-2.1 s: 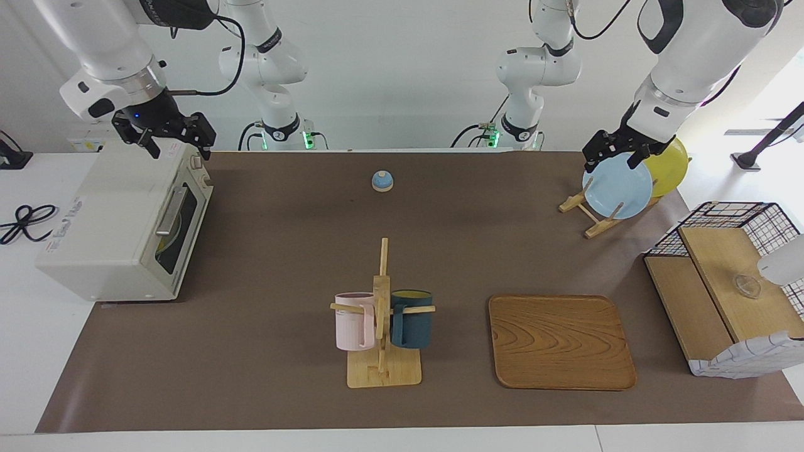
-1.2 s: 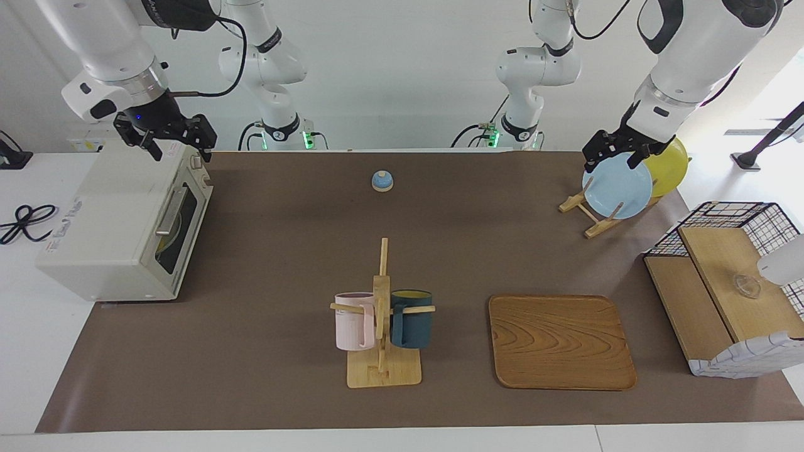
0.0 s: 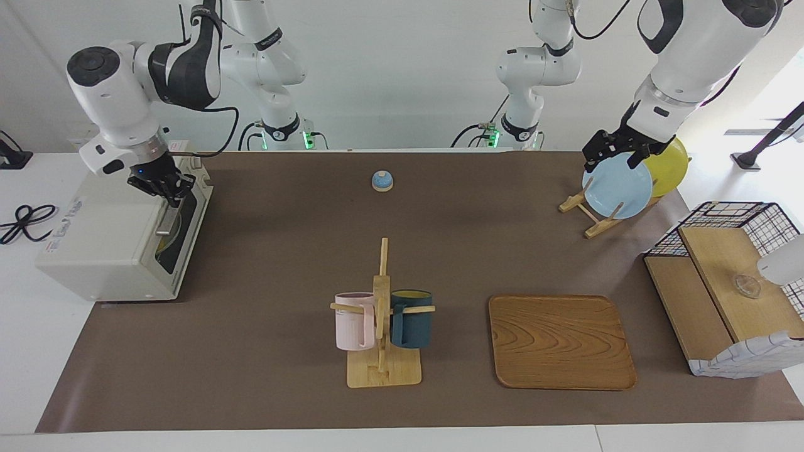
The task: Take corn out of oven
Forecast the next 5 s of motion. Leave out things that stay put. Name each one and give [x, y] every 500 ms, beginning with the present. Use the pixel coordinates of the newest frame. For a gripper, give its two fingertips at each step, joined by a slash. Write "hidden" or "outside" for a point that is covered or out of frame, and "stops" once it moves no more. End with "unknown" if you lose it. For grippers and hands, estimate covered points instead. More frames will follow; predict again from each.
oven door with glass window: [181, 229] [181, 229] [182, 229] [191, 232] [207, 238] [215, 243] [221, 247] stops
light green plate: hidden hidden hidden [161, 235] [166, 234] [170, 234] [173, 235] [175, 235] stops
yellow corn cob: hidden hidden hidden [161, 229] [168, 227] [175, 226] [180, 227] stops
robot's right gripper: [175, 204]/[175, 204] [173, 208]/[174, 208] [175, 208]/[176, 208] [202, 215]/[202, 215] [237, 235]/[237, 235] [251, 249]/[251, 249] [255, 256]/[256, 256] [264, 258]/[264, 258] [245, 236]/[255, 236] [209, 217]/[220, 219] [208, 222]/[221, 223]

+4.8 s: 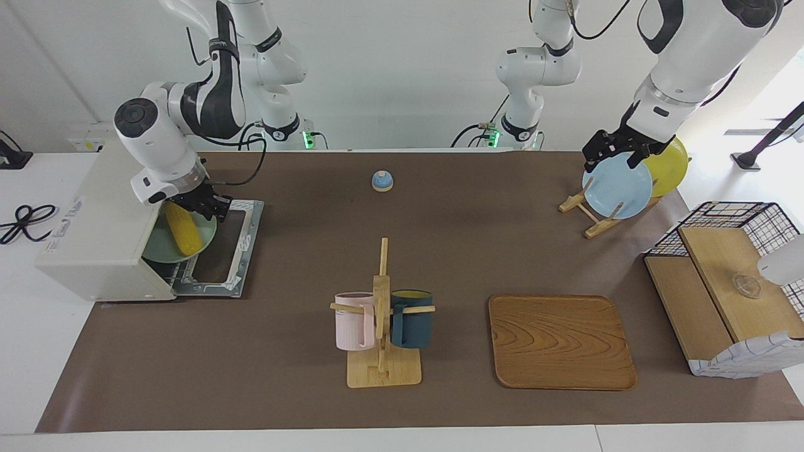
light green plate: [181, 235] [181, 235] [179, 235] [177, 232] [217, 233] [268, 235] [326, 241] [356, 248] stops
yellow corn cob: [182, 227] [182, 227] [182, 227] [177, 226] [210, 228] [258, 231] [318, 238] [352, 246] stops
robot's left gripper: [592, 169]/[632, 165] [592, 169]/[632, 165] [592, 170]/[632, 165] [592, 170]/[632, 165] [592, 170]/[632, 165] [592, 169]/[632, 165] [591, 170]/[631, 165] [592, 172]/[632, 167] [590, 175]/[631, 170] [543, 180]/[584, 181] [491, 183]/[530, 186]
robot's right gripper: [209, 219]/[221, 221] [209, 224]/[223, 225] [211, 229]/[225, 230] [211, 229]/[212, 229] [243, 224]/[244, 224] [305, 225]/[306, 225] [372, 237]/[373, 237] [391, 245]/[393, 245] [374, 245]/[393, 247] [312, 250]/[318, 251] [264, 258]/[264, 258]

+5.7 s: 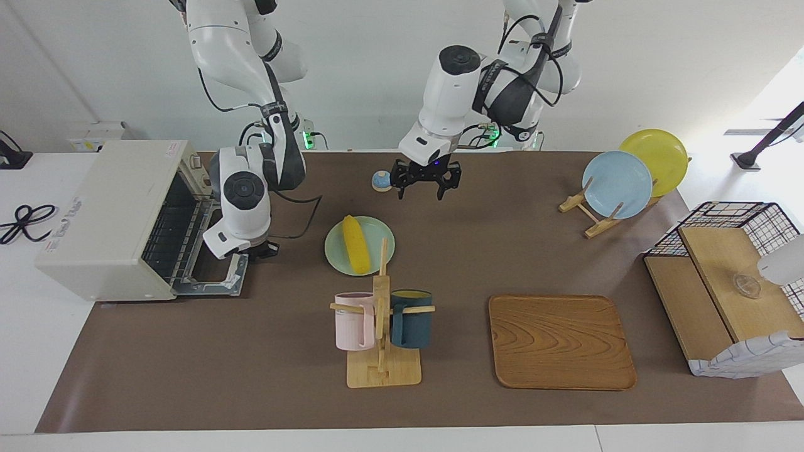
oven door with glass window: [220, 246] [206, 240] [191, 233] [181, 229] stops
yellow corn cob: [357, 245] [357, 245] [357, 245] [364, 246] [390, 249] [417, 252] [459, 264] [524, 302] [539, 337] [539, 344] [539, 345]
robot's left gripper: [394, 203]/[429, 203] [365, 223]/[399, 221] [344, 238]/[377, 237] [343, 242]/[375, 240] [348, 251]/[369, 249] [364, 252]/[383, 248] [447, 266]/[467, 263] [516, 309]/[537, 308] [530, 343]/[550, 344] [532, 345]/[565, 347] [564, 287]/[605, 287]
robot's right gripper: [250, 256]/[250, 256] [203, 219]/[205, 219] [169, 207]/[175, 207] [156, 168]/[175, 169] [151, 152]/[188, 153] [157, 153]/[202, 152] [176, 165]/[221, 165] [174, 167]/[219, 167] [164, 163]/[209, 164] stops

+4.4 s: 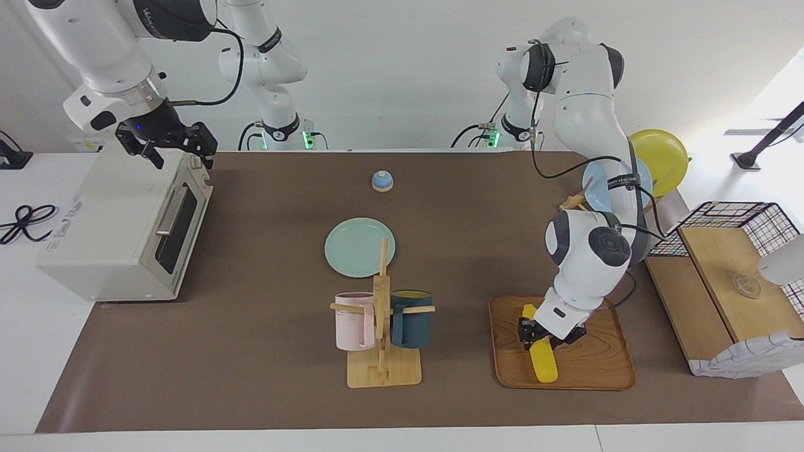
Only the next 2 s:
robot's left gripper: [530, 347]/[555, 348] [556, 307]/[596, 308] [588, 216]/[631, 216] [595, 152]/[638, 151] [582, 163]/[624, 162]

